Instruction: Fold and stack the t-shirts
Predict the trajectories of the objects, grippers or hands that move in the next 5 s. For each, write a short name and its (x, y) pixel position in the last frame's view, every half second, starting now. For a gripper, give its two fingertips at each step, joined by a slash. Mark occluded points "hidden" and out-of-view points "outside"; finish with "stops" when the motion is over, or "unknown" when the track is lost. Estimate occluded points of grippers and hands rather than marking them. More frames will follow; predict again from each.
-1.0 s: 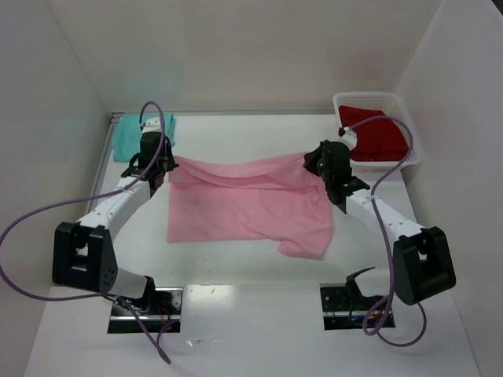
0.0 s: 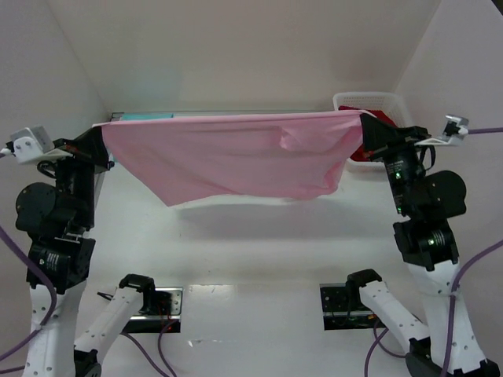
pink t-shirt: (238, 155) (244, 172) (245, 160) (249, 150) (250, 164) (248, 158) (240, 188) (249, 201) (253, 187) (254, 174) (248, 169)
robot's left gripper: (97, 124)/(97, 124) (110, 117)/(110, 117) (112, 110)/(112, 110) (112, 112)/(112, 112) (130, 117)/(130, 117) (103, 140)/(103, 140) (92, 137)/(92, 137) (155, 141)/(155, 141) (161, 145)/(161, 145) (141, 130)/(141, 130) (114, 119)/(114, 119)
robot's right gripper: (365, 112)/(365, 112) (356, 111)/(356, 111) (366, 117)/(366, 117) (372, 108)/(372, 108) (361, 103)/(361, 103) (366, 116)/(366, 116) (380, 130)/(380, 130) (338, 147)/(338, 147) (333, 143)/(333, 143) (346, 124)/(346, 124) (368, 119)/(368, 119)

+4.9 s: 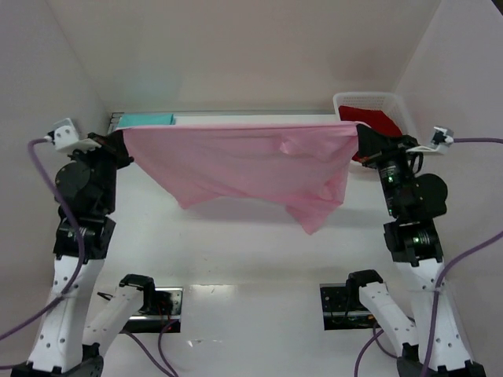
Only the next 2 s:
pink t-shirt: (248, 165) (250, 186) (253, 191) (253, 167) (254, 153)
robot's left gripper: (119, 129)/(119, 129) (150, 128)/(150, 128) (166, 147)/(166, 147) (159, 127)/(159, 127) (98, 98)/(98, 98)
robot's right gripper: (361, 123)/(361, 123) (345, 125)/(345, 125) (329, 147)/(329, 147) (336, 122)/(336, 122) (387, 94)/(387, 94)

